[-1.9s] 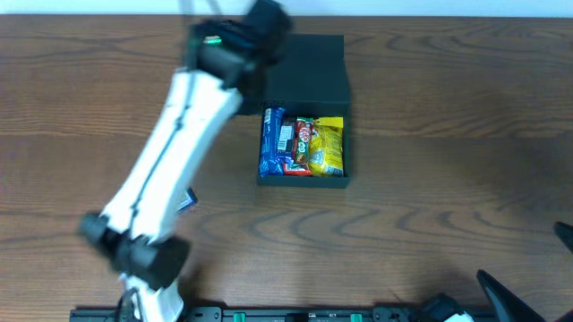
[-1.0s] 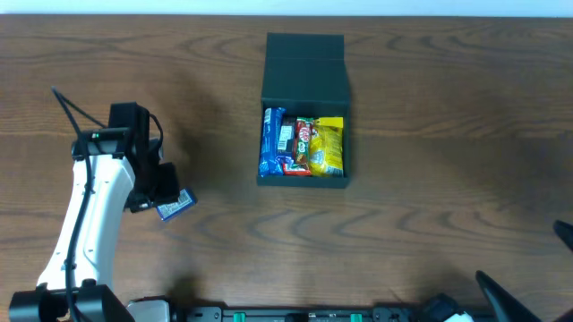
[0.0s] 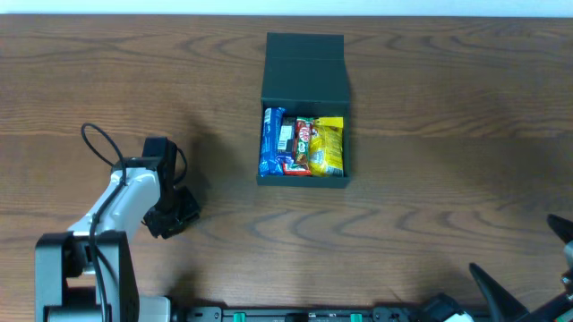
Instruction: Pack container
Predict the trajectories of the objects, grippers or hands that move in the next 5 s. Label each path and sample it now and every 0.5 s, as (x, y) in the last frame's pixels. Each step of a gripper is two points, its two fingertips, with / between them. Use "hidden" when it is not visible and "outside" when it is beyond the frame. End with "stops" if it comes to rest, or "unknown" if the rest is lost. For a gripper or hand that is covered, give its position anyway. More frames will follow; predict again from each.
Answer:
small blue pack with barcode: hidden hidden hidden (170, 191) (170, 191) (170, 191) (170, 191) (169, 191) (168, 191) (169, 188) (199, 138)
robot's left gripper: (179, 232)/(192, 224) (174, 222)/(186, 214) (170, 210)/(182, 203) (159, 168)/(179, 167) (156, 173)/(182, 195) (158, 184)/(179, 205) (161, 180)/(180, 201) (163, 180)/(180, 200) (167, 184)/(177, 196) (167, 185)/(176, 195) (189, 128)/(201, 137)

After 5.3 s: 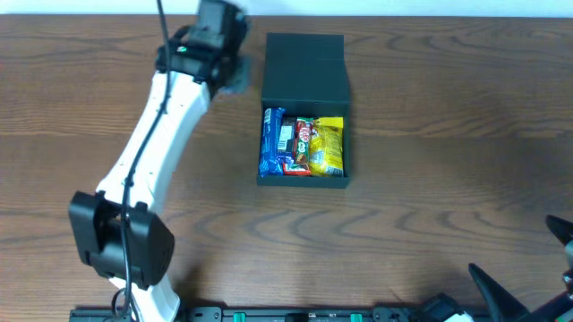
small blue pack with barcode: (235, 75) hidden hidden (332, 158) (336, 161) stops
robot's left gripper: (231, 63)/(248, 67) (334, 126)/(352, 127) (318, 140)/(333, 140) (309, 143)/(337, 144) (296, 61)/(297, 61) (177, 27)/(178, 26) (230, 70)/(231, 70) (258, 83)/(258, 83) (257, 93)/(258, 93) (261, 98)/(262, 97) (266, 81)/(267, 80)
robot's right gripper: (471, 264)/(542, 219) (470, 264)/(542, 220) (470, 264)/(542, 220) (470, 264)/(542, 220) (513, 219)/(532, 212) (415, 101)/(415, 101) (397, 70)/(397, 70) (401, 81)/(401, 81) (358, 90)/(358, 90) (342, 86)/(342, 86) (338, 71)/(338, 71)

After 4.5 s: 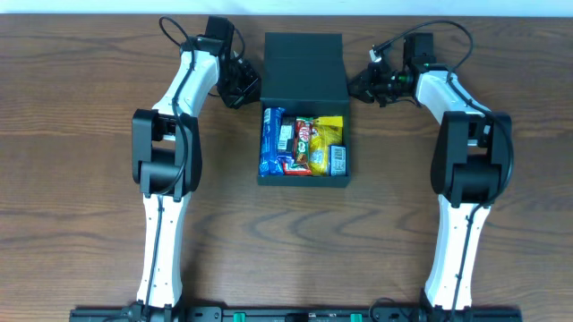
dark green box with hinged lid: (304, 110) (305, 100) (307, 91) (310, 89) (306, 140) (305, 147) stops
robot's left gripper: (261, 98)/(262, 97) (266, 81)/(267, 80) (269, 52)/(270, 52) (270, 47)/(270, 47) (256, 65)/(257, 65) (250, 51)/(250, 51) (279, 65)/(280, 65) (306, 128)/(306, 128) (313, 148)/(314, 148) (289, 156)/(289, 156) (296, 165)/(296, 166)
robot's right gripper: (342, 86)/(342, 86) (338, 71)/(338, 71) (338, 58)/(338, 58) (346, 56)/(346, 56) (353, 77)/(353, 77) (381, 40)/(381, 40) (416, 66)/(416, 66) (483, 150)/(483, 150) (493, 198)/(493, 198) (409, 202)/(409, 202) (373, 219)/(373, 219)

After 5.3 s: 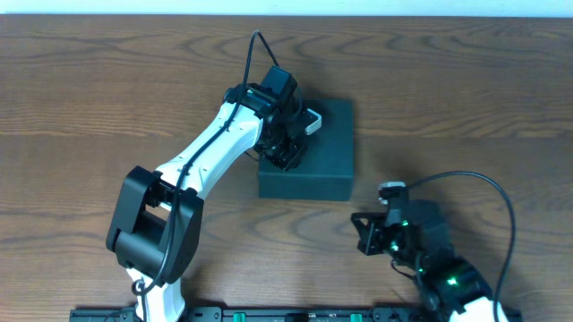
robot's left gripper: (297, 166)/(297, 166) (296, 166)/(297, 167) (296, 167)/(297, 167) (278, 143)/(279, 143) (218, 149)/(233, 155) (195, 158)/(246, 176) (195, 159)/(245, 177) (141, 164)/(195, 170) (156, 200)/(202, 202) (165, 215)/(205, 213) (159, 214)/(200, 210)
robot's right gripper: (353, 217)/(353, 217) (332, 201)/(332, 201) (333, 185)/(333, 185) (341, 175)/(341, 175) (367, 202)/(382, 191) (354, 226)/(400, 191) stops

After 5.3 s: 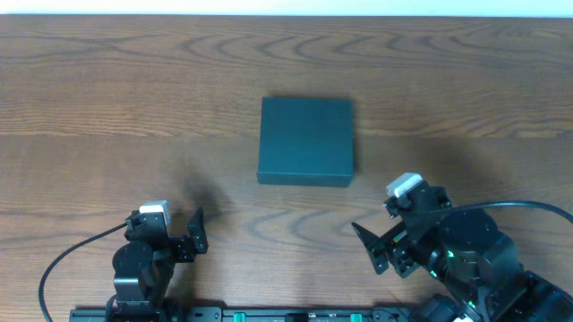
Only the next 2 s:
robot's right gripper: (354, 226)/(400, 191) (358, 227)/(404, 192) (367, 221)/(412, 202) (365, 226)/(408, 207) (365, 226)/(408, 207)

